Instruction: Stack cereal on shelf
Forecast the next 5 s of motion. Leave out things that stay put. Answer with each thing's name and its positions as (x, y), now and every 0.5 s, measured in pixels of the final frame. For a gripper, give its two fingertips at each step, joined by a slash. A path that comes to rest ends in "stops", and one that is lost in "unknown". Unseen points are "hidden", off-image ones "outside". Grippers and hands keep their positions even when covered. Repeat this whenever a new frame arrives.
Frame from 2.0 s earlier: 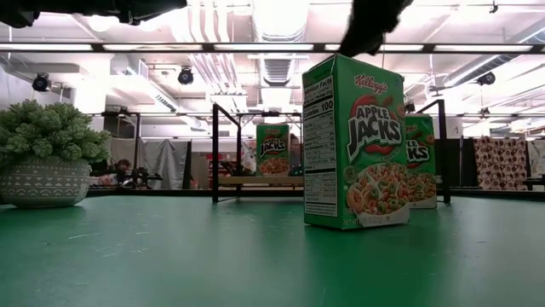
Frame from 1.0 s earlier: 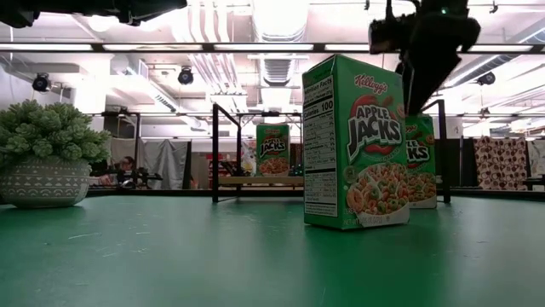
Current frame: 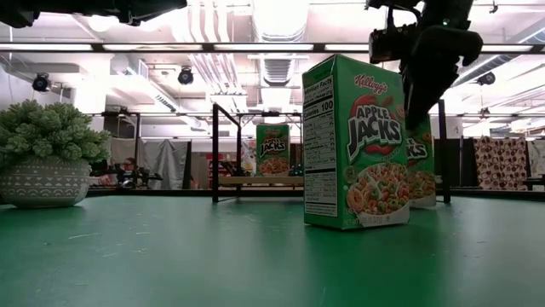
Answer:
green Apple Jacks box: (406, 159) (358, 73) (282, 43) (270, 95) (267, 130) (270, 141) (271, 144) stops
robot's right gripper: (410, 129)/(405, 132) (370, 48)/(369, 58) (300, 20)/(301, 27) (275, 80)/(276, 82) (274, 114)/(276, 116) (275, 120)/(277, 121) (274, 123)/(276, 124) (272, 127)/(274, 127) (272, 126)/(275, 127) (271, 99)/(273, 102) (275, 60)/(271, 71)

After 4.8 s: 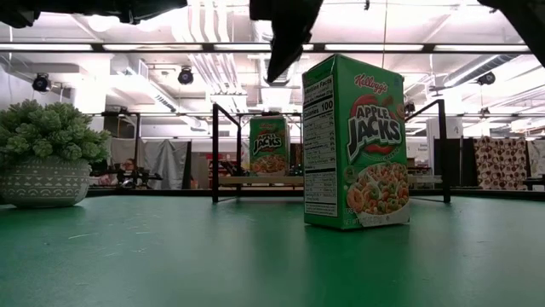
green Apple Jacks box: (355, 142) (355, 142) (355, 142) (355, 142) (355, 142) (355, 142) (355, 142) (355, 142) (355, 141) (332, 120) (275, 71)
robot's right gripper: (270, 77)/(270, 83) (299, 49)/(288, 66) (366, 47)/(343, 67) (371, 29)/(352, 53) (379, 44)/(351, 70) (364, 41)/(338, 65) (370, 37)/(334, 70) (373, 67)/(335, 93) (367, 72)/(340, 91) (363, 70)/(341, 86) (282, 6)/(276, 27)

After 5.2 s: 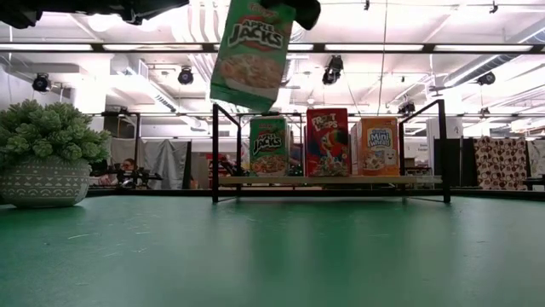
green Apple Jacks box: (253, 51) (252, 83) (257, 107) (261, 120) (262, 129) (264, 136) (264, 139) stops
robot's right gripper: (265, 5)/(264, 23) (258, 37)/(261, 49) (258, 82)/(264, 88) (258, 84)/(265, 90) (261, 97)/(267, 101) (262, 104)/(268, 107) (262, 110)/(268, 112) (262, 114)/(267, 116) (264, 118)/(270, 118) (262, 112)/(268, 113) (254, 72)/(260, 77)

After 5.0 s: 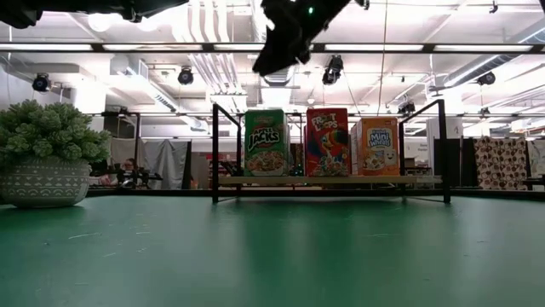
robot's left gripper: outside outside (190, 1)/outside (200, 19)/(199, 15) (220, 29)/(220, 21) (195, 53)/(198, 45) outside/(3, 16) outside outside outside outside
robot's right gripper: (254, 72)/(260, 77) (254, 49)/(260, 55) (280, 36)/(284, 43) (319, 19)/(320, 25) (333, 0)/(332, 3) outside outside/(345, 1) outside/(345, 4) (350, 2)/(346, 7) (351, 6)/(346, 11) (351, 7)/(346, 12)

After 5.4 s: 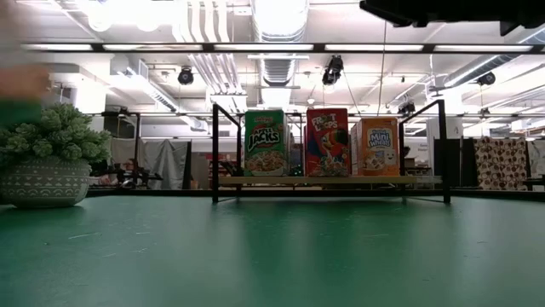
orange Mini-Wheats box: hidden hidden hidden (308, 2) (328, 0) (343, 0) (360, 7) (379, 44) (390, 81) (391, 100) (390, 108)
robot's left gripper: outside outside outside outside outside outside outside (350, 22)/(360, 19) (375, 57)/(385, 57) (372, 80)/(381, 81) (371, 84)/(380, 85)
robot's right gripper: (364, 0)/(358, 5) outside outside outside outside outside outside outside outside stops

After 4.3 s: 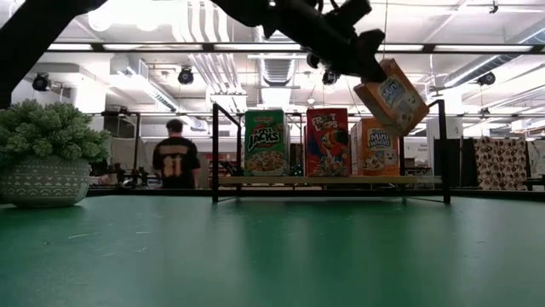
green Apple Jacks box: (269, 147) (269, 147) (269, 147) (269, 147) (269, 147) (269, 147) (269, 147) (269, 147) (269, 147) (261, 147) (245, 147)
green Apple Jacks box: (265, 143) (265, 143) (265, 143) (265, 143) (265, 143) (265, 143) (265, 143) (265, 143) (265, 143) (255, 143) (238, 144)
orange Mini-Wheats box: (392, 97) (391, 105) (387, 117) (397, 157) (427, 193) (428, 193) (428, 193) (428, 193) (428, 193) (422, 193) (391, 193)
red Froot Loops box: (327, 142) (327, 142) (326, 142) (321, 142) (321, 142) (321, 142) (321, 142) (321, 142) (321, 142) (310, 143) (287, 143)
wooden shelf with black metal frame: (330, 158) (330, 158) (330, 158) (330, 158) (330, 158) (330, 158) (330, 158) (330, 158) (330, 158) (321, 158) (302, 158)
robot's left gripper: (372, 72)/(382, 73) (372, 80)/(381, 81) (371, 84)/(382, 84) (375, 88)/(387, 90) (380, 76)/(393, 77) (371, 16)/(380, 15) outside (274, 39)/(274, 38) (275, 43)/(275, 41) (271, 53)/(271, 50) (270, 55)/(270, 51)
robot's right gripper: outside outside outside outside outside outside outside/(392, 5) (409, 100)/(409, 100) (460, 166)/(460, 166) (434, 178)/(434, 178) (408, 179)/(408, 179)

